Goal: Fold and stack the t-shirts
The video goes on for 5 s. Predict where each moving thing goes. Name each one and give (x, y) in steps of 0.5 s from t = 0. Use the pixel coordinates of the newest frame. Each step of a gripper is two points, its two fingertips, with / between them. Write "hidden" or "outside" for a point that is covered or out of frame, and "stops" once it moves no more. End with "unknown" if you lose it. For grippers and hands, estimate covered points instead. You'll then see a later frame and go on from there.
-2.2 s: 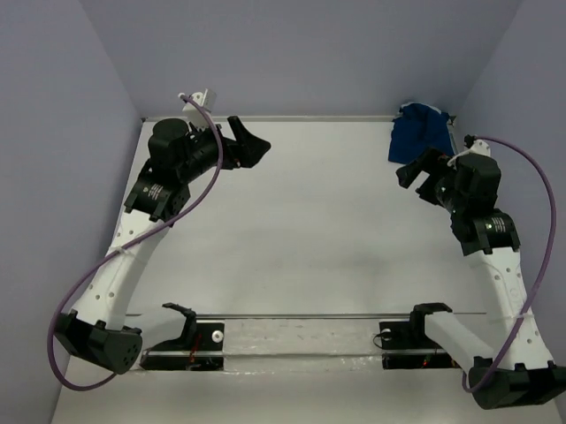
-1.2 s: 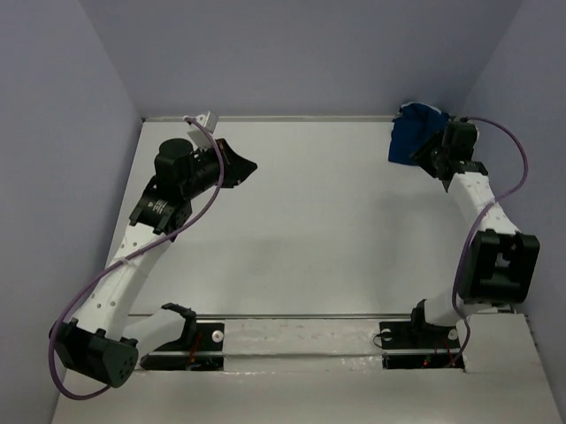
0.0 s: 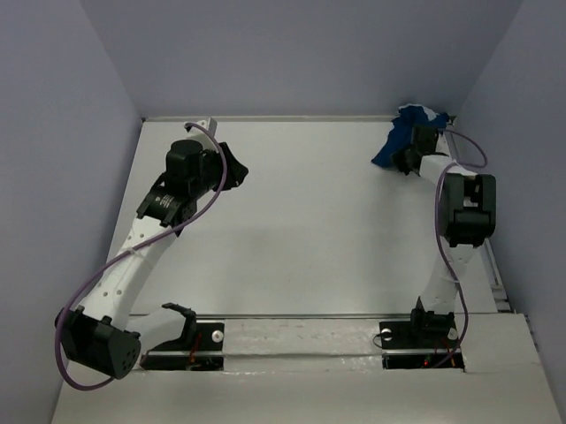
blue t-shirt with cartoon print: (413, 137) (333, 186) (333, 186) (333, 186) (333, 186) (333, 186) (333, 185) (336, 170) (328, 122) (301, 122) (276, 130)
robot's left gripper: (239, 170)/(247, 169) (243, 204)/(254, 200) (263, 221)/(274, 214) (271, 199)/(277, 194) (273, 202)/(281, 195) (274, 204)/(279, 199) (276, 196)/(276, 195) (271, 172)/(272, 172) (196, 53)/(197, 52) (176, 91)/(177, 90) (137, 33)/(139, 33)
robot's right gripper: (391, 161)/(391, 161) (322, 194)/(336, 203) (342, 207)/(349, 211) (348, 222)/(356, 225) (348, 224)/(358, 229) (348, 223)/(357, 228) (362, 205)/(375, 214) (369, 187)/(369, 187) (396, 100)/(396, 100) (352, 108)/(352, 108) (305, 63)/(305, 63)

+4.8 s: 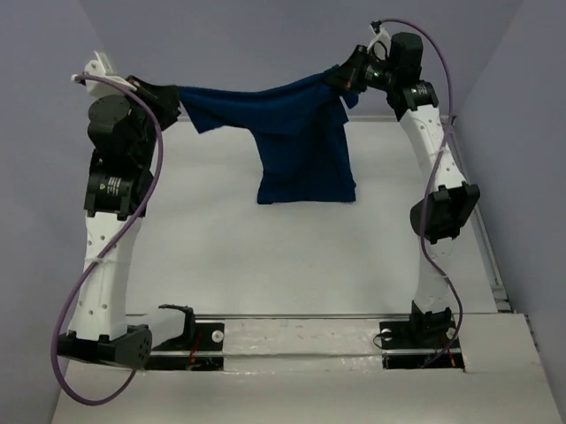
blue t-shirt with cartoon print: (291, 133) (252, 124) (317, 181) (317, 181) (317, 181) (317, 181) (317, 182) (319, 187) (320, 196) stops
robot's left gripper: (173, 88)/(174, 87) (179, 75)/(179, 75) (245, 173)/(276, 167) (233, 221)/(243, 214) (236, 196)/(247, 190) (240, 194)/(246, 191) (243, 192)/(247, 190) (241, 175)/(242, 175) (223, 169)/(234, 163) (244, 185)/(245, 184) (220, 182)/(238, 175)
robot's right gripper: (323, 77)/(323, 77) (319, 87)/(319, 87) (370, 128)/(382, 140) (342, 208)/(351, 211) (322, 236)/(334, 239) (314, 236)/(322, 239) (315, 231)/(315, 231) (350, 259)/(350, 259) (364, 275)/(364, 275) (362, 272)/(362, 272) (357, 271)/(357, 271)

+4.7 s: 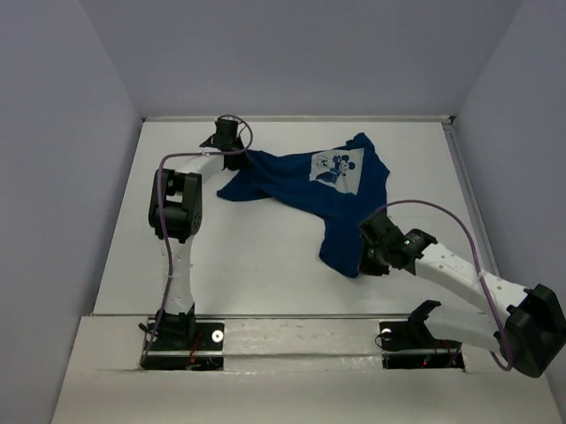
blue t-shirt with cartoon print: (318, 192) (318, 192) (318, 192) (318, 192) (318, 192) (318, 192) (318, 192) (318, 192) (314, 185) (323, 156) (304, 180)
robot's left gripper: (246, 165)/(248, 164) (205, 185)/(220, 175) (218, 200)/(224, 189) (218, 202)/(223, 191) (217, 198)/(222, 188) (213, 199)/(218, 189) (214, 203)/(219, 194) (217, 201)/(219, 197) (217, 190)/(217, 189) (156, 65)/(156, 64) (138, 60)/(139, 58)
robot's right gripper: (359, 271)/(359, 271) (355, 272)/(355, 272) (350, 272)/(350, 272) (350, 271)/(350, 271) (350, 271)/(350, 271) (350, 271)/(350, 271) (350, 271)/(350, 271) (350, 271)/(350, 271) (355, 255)/(355, 255) (506, 102)/(506, 102) (492, 18)/(492, 18)

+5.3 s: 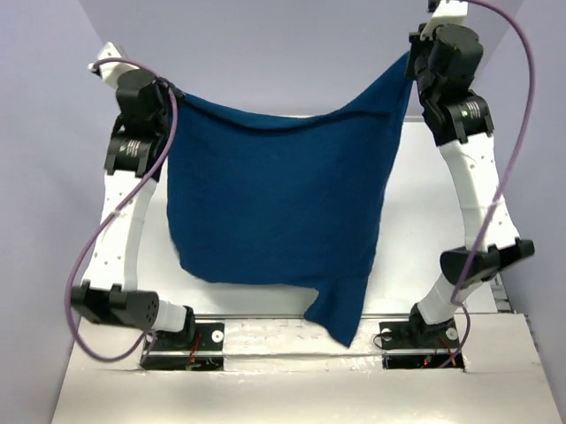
blue t-shirt with cartoon print: (285, 200) (296, 131) (290, 89) (287, 186) (287, 187) (285, 180) (283, 174) stops
robot's left gripper: (169, 85)/(170, 84) (170, 31)/(170, 30) (146, 79)/(147, 78) (181, 208)/(182, 207) (185, 222)/(186, 221) (182, 212)/(183, 211) (175, 209)/(176, 208) (175, 202)/(182, 193) (171, 181)/(181, 170) (211, 177)/(222, 170) (209, 183)/(220, 177)
robot's right gripper: (423, 46)/(423, 46) (450, 10)/(450, 10) (431, 79)/(431, 79) (382, 233)/(382, 233) (381, 231)/(381, 231) (375, 176)/(375, 176) (363, 155)/(363, 155) (358, 152)/(371, 155) (365, 178)/(372, 180) (365, 196)/(369, 197) (369, 198)/(369, 198)

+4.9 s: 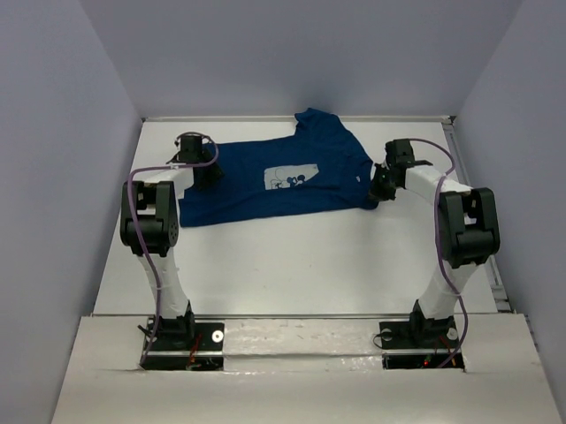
robot's left gripper: (210, 184)/(221, 177) (205, 183)/(216, 176) (202, 183)/(214, 176) (196, 180)/(213, 170) (191, 199)/(203, 191) (194, 210)/(203, 204) (191, 205)/(201, 200) (192, 204)/(201, 198) (191, 201)/(200, 195) (190, 193)/(200, 188) (190, 198)/(198, 193)
robot's right gripper: (368, 199)/(368, 199) (378, 195)/(378, 195) (385, 196)/(385, 196) (376, 187)/(390, 193) (348, 185)/(356, 187) (344, 190)/(349, 192) (343, 187)/(344, 188) (340, 170)/(340, 170) (326, 155)/(326, 155) (306, 135)/(324, 140) (328, 174)/(338, 176)

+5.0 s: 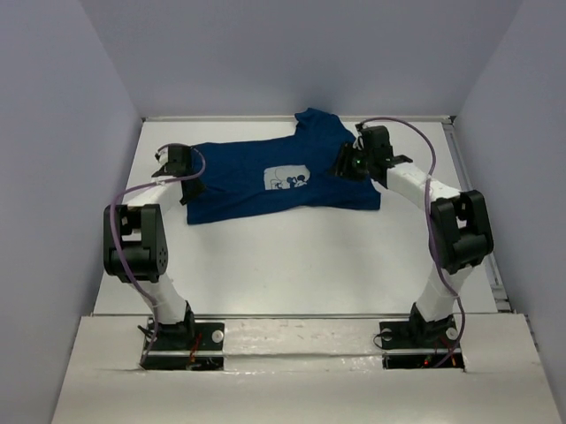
blue t-shirt with cartoon print: (285, 172) (285, 172) (285, 172) (283, 171) (282, 170) (282, 170) (282, 170) (285, 172) (293, 177) (294, 204) (294, 205)
robot's left gripper: (190, 198)/(198, 193) (189, 200)/(196, 196) (190, 198)/(192, 197) (186, 184)/(187, 184) (178, 186)/(190, 178) (177, 197)/(189, 187) (191, 225)/(201, 215) (193, 214)/(195, 213) (188, 204)/(189, 203) (189, 237)/(196, 229) (194, 233)/(203, 224)
robot's right gripper: (328, 174)/(338, 176) (330, 193)/(340, 196) (331, 194)/(341, 196) (332, 195)/(348, 199) (355, 199)/(372, 205) (370, 213)/(380, 220) (369, 210)/(376, 217) (371, 209)/(371, 209) (390, 218)/(390, 218) (387, 245)/(401, 261) (376, 228)/(376, 228)

